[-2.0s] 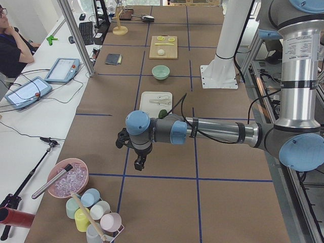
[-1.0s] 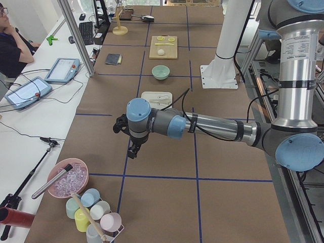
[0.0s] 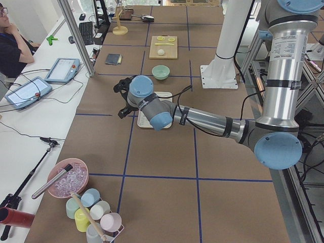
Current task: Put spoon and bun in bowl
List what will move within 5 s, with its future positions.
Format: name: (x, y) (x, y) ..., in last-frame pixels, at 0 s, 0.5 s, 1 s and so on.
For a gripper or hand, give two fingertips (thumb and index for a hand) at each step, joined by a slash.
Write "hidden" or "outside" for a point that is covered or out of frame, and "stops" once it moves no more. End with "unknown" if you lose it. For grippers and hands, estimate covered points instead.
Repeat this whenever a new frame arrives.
white spoon: hidden hidden (160, 102) (160, 102) (160, 102) (160, 102) (160, 101) (158, 91) (156, 81) (155, 74) (156, 74)
robot's left gripper: (124, 116)/(138, 106) (129, 103)/(140, 95) (139, 103)/(145, 93) (152, 103)/(154, 94) (155, 105)/(157, 97) (155, 104)/(156, 99) (155, 102)/(156, 100) (155, 90)/(155, 88) (154, 78)/(153, 77) (152, 75)/(152, 73) (156, 75)/(155, 72)

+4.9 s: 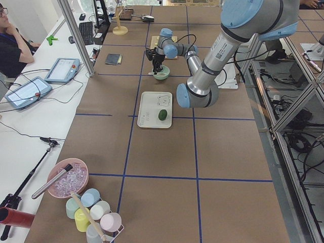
robot's left gripper: (155, 74)/(154, 73) (159, 76)/(157, 68) (153, 78)/(156, 70) (135, 100)/(143, 91) (120, 143)/(131, 131) (136, 179)/(142, 161) (140, 180)/(146, 162) stops
robot's right gripper: (162, 7)/(160, 4) (162, 7)/(160, 4) (161, 6)/(159, 2) (159, 14)/(157, 11) (156, 25)/(154, 22) (160, 37)/(159, 32) (162, 50)/(161, 44) (162, 53)/(161, 48) (162, 54)/(161, 50) (162, 54)/(162, 53) (162, 54)/(162, 53)

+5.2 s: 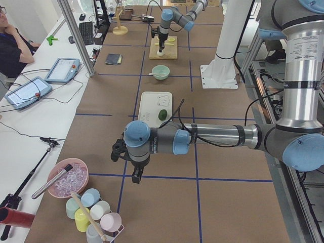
white bun: (160, 53) (156, 54) (158, 63) (159, 71) stops
person's hand: (5, 28)/(6, 25) (5, 29)/(6, 26) (8, 26)/(8, 23) (10, 24)/(11, 19) (8, 20)/(11, 14) (8, 18)/(13, 12) (9, 17)/(15, 13) (9, 16)/(16, 13) (10, 16)/(16, 13) stops
robot's right gripper: (161, 54)/(161, 54) (158, 55)/(158, 55) (157, 66)/(157, 65) (160, 72)/(161, 71) (157, 71)/(158, 64) (147, 48)/(146, 41) (147, 21)/(144, 16) (159, 9)/(157, 5) (167, 10)/(165, 6) stops

